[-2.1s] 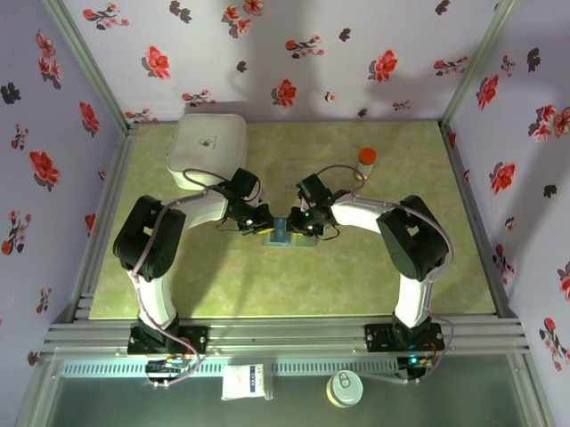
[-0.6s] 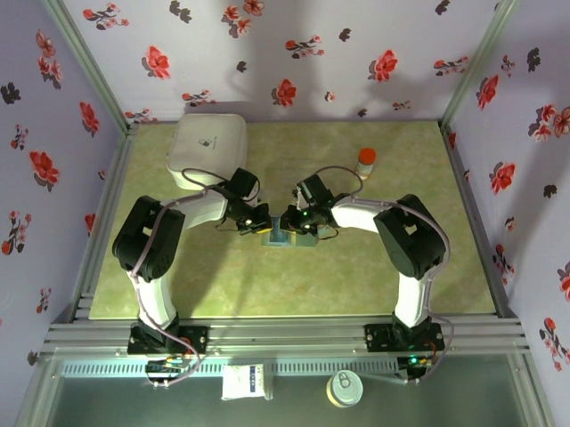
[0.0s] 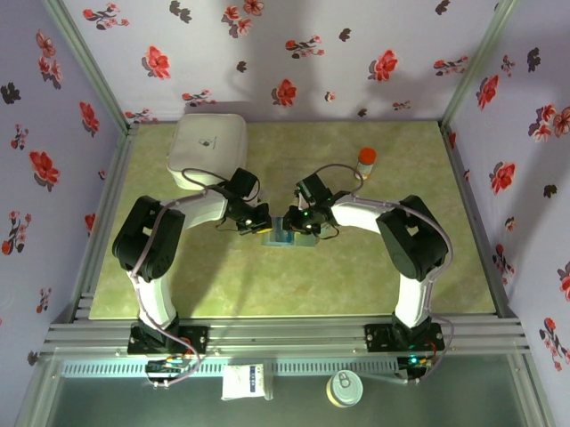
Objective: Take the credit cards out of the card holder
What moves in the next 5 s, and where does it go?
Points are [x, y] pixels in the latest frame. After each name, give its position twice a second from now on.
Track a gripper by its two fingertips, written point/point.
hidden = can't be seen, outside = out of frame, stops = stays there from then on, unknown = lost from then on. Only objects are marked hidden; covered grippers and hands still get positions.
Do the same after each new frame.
blue credit card: [285, 230] [287, 230] [287, 230] [287, 230] [287, 230] [292, 226] [300, 221] [307, 208] [308, 187] [303, 170] [301, 178]
robot's left gripper: [270, 229]/[270, 229] [271, 225]/[271, 225] [276, 227]/[277, 226] [276, 229]/[276, 229] [276, 229]/[276, 229] [276, 229]/[276, 229] [276, 228]/[276, 228] [262, 213]/[263, 213] [249, 213]/[249, 213] [245, 215]/[245, 215] [244, 220]/[244, 220]
robot's right gripper: [286, 228]/[291, 229] [292, 225]/[299, 227] [292, 227]/[299, 230] [291, 228]/[297, 231] [290, 229]/[293, 231] [297, 228]/[298, 229] [304, 225]/[304, 225] [313, 202]/[314, 202] [310, 182]/[310, 181] [306, 167]/[306, 166] [303, 175]/[303, 175]

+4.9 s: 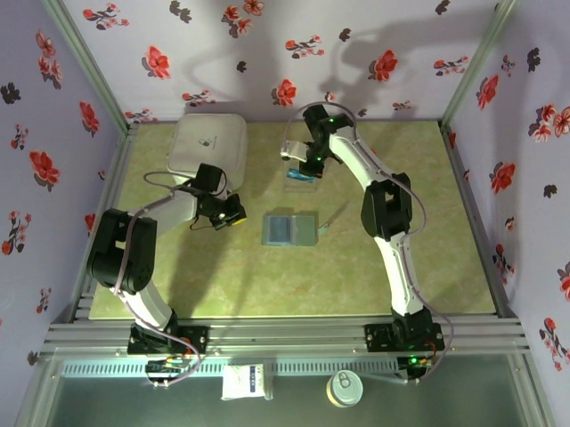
blue credit card: [301, 176] [302, 184] [302, 189] [302, 188] [302, 187] [302, 187] [302, 190] [302, 190] [302, 190] hidden hidden
robot's left gripper: [244, 218]/[244, 218] [243, 222]/[243, 222] [243, 223]/[243, 223] [242, 223]/[243, 223] [242, 223]/[243, 222] [243, 222]/[243, 222] [243, 222]/[243, 222] [246, 222]/[246, 222] [257, 221]/[257, 221] stops
robot's right gripper: [303, 173]/[303, 173] [303, 183]/[304, 183] [303, 191]/[303, 189] [303, 186]/[303, 182] [303, 174]/[304, 173] [304, 178]/[304, 177] [304, 179]/[304, 178] [304, 172]/[307, 167] [298, 195]/[309, 193] [293, 198]/[312, 199] [293, 188]/[311, 190]

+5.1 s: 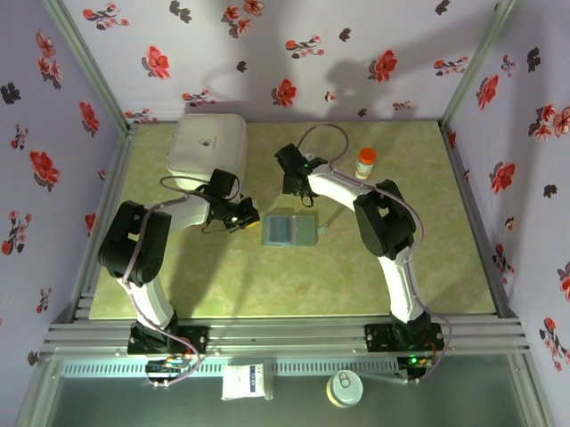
robot's left gripper: [259, 221]/[259, 221] [262, 223]/[262, 223] [264, 229]/[265, 229] [264, 233]/[264, 233] [264, 233]/[264, 233] [264, 233]/[264, 233] [264, 233]/[264, 233] [263, 232]/[263, 232] [271, 222]/[274, 220] [274, 228]/[279, 226] [277, 229]/[279, 228]
robot's right gripper: [293, 187]/[311, 188] [296, 191]/[312, 193] [286, 215]/[297, 218] [282, 225]/[290, 228] [276, 225]/[283, 227] [276, 229]/[282, 231] [283, 230]/[289, 232] [286, 230]/[291, 232] [287, 232]/[292, 234] [287, 231]/[292, 233] [289, 227]/[295, 229]

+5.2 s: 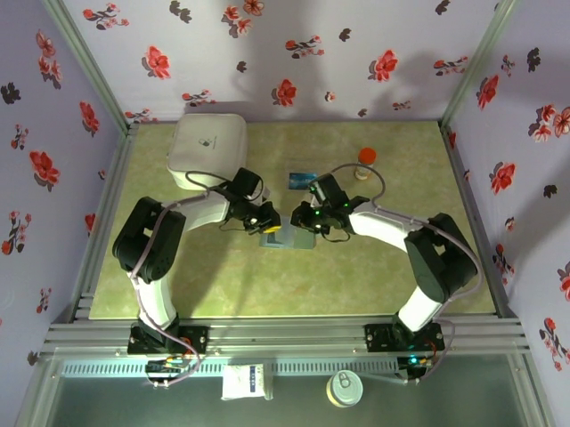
robot's left gripper: [278, 228]/[281, 227] [295, 224]/[298, 223] [300, 224]/[306, 222] [279, 224]/[284, 221] [265, 225]/[269, 223] [267, 229]/[268, 228] [267, 229]/[268, 228] [267, 229]/[268, 228] [271, 224]/[271, 224] [274, 231]/[274, 231] [273, 231]/[273, 231]
robot's right gripper: [294, 222]/[299, 224] [310, 222]/[317, 224] [315, 223]/[321, 226] [302, 226]/[309, 228] [284, 226]/[290, 229] [282, 227]/[286, 229] [282, 228]/[287, 230] [286, 227]/[292, 229] stops

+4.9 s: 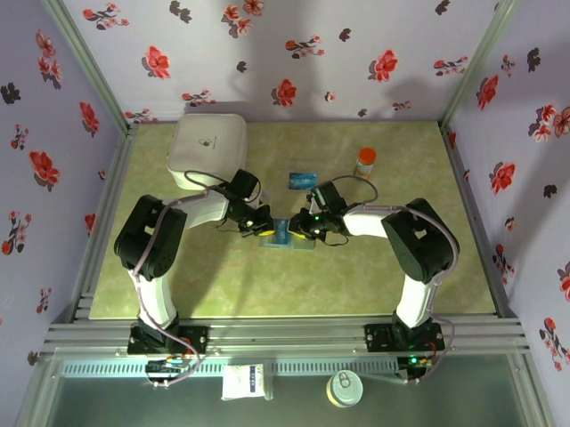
blue credit card: [282, 231] [283, 231] [283, 231] [295, 223] [307, 214] [308, 195] [305, 177] [302, 170] [303, 176] [301, 181] [301, 181]
robot's left gripper: [273, 231]/[273, 231] [273, 231]/[273, 231] [273, 231]/[273, 231] [273, 231]/[273, 231] [269, 221]/[269, 221] [259, 225]/[259, 224] stops
robot's right gripper: [290, 229]/[295, 232] [288, 229]/[291, 231] [288, 229]/[290, 230] [299, 227]/[300, 228] [310, 212]/[310, 211] [311, 195]/[312, 194] [305, 174]/[305, 173] [303, 166]/[303, 165] [305, 173]/[306, 170] [305, 169]/[306, 164] [304, 165]/[309, 162]

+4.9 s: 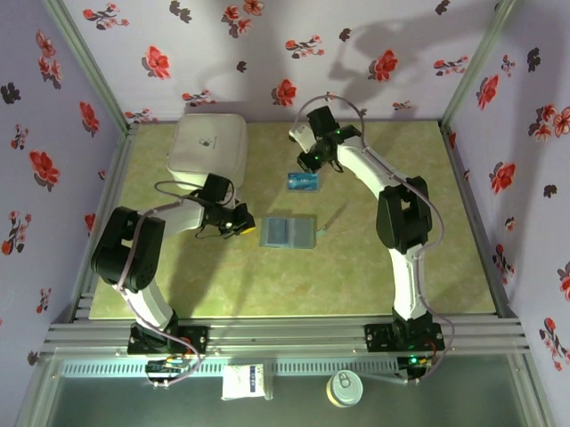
robot's left gripper: [254, 227]/[255, 227] [263, 228]/[263, 228] [264, 232]/[264, 232] [264, 232]/[264, 232] [264, 232]/[264, 232] [264, 233]/[264, 233] [264, 232]/[264, 232] [263, 228]/[265, 227] [272, 225]/[277, 222] [275, 228]/[280, 226] [278, 228]/[280, 227]
robot's right gripper: [304, 165]/[308, 161] [304, 192]/[308, 193] [284, 211]/[292, 214] [281, 222]/[286, 225] [278, 226]/[283, 228] [281, 229]/[286, 231] [284, 230]/[289, 232] [286, 230]/[290, 232] stops

